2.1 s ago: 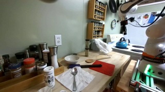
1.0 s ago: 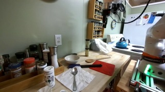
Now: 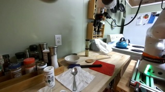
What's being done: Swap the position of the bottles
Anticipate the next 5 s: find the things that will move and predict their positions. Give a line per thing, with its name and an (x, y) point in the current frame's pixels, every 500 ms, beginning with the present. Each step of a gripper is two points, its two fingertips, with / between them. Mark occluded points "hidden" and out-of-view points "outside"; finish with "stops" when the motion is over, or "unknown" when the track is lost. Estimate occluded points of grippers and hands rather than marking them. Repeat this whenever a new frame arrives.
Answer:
spice bottle with green herbs: (87, 44) (87, 44) (87, 44) (87, 44) (87, 44) (87, 44) (87, 44) (87, 44) (88, 44) (91, 45) (94, 47)
gripper: (98, 32)/(95, 31) (94, 35)/(90, 35) (91, 37)/(87, 38) (90, 40)/(86, 41) (90, 40)/(86, 41) (89, 41)/(86, 42) (90, 42)/(86, 43) (89, 43)/(87, 43) (89, 42)/(87, 42) (93, 40)/(91, 40) (96, 46)/(94, 47)

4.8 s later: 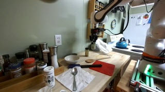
spice bottle with green herbs: (93, 45) (95, 50) (96, 53) stops
gripper: (95, 44)/(93, 44) (97, 49)/(95, 50) (97, 51)/(95, 52) (97, 49)/(93, 50) (93, 42)/(88, 43) (90, 44)/(85, 44) (89, 46)/(85, 47) (89, 48)/(85, 49) (90, 49)/(86, 50) (89, 50)/(86, 50) (89, 49)/(85, 50)

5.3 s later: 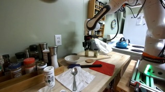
spice bottle with tan seasoning: (87, 52) (87, 51) (90, 45) (95, 40) (97, 42) (97, 44) stops
gripper: (89, 50)/(86, 50) (88, 49)/(86, 50) (91, 43)/(89, 44) (97, 38)/(95, 38) (99, 39)/(97, 40) (98, 41)/(96, 41) (98, 42)/(96, 42) stops

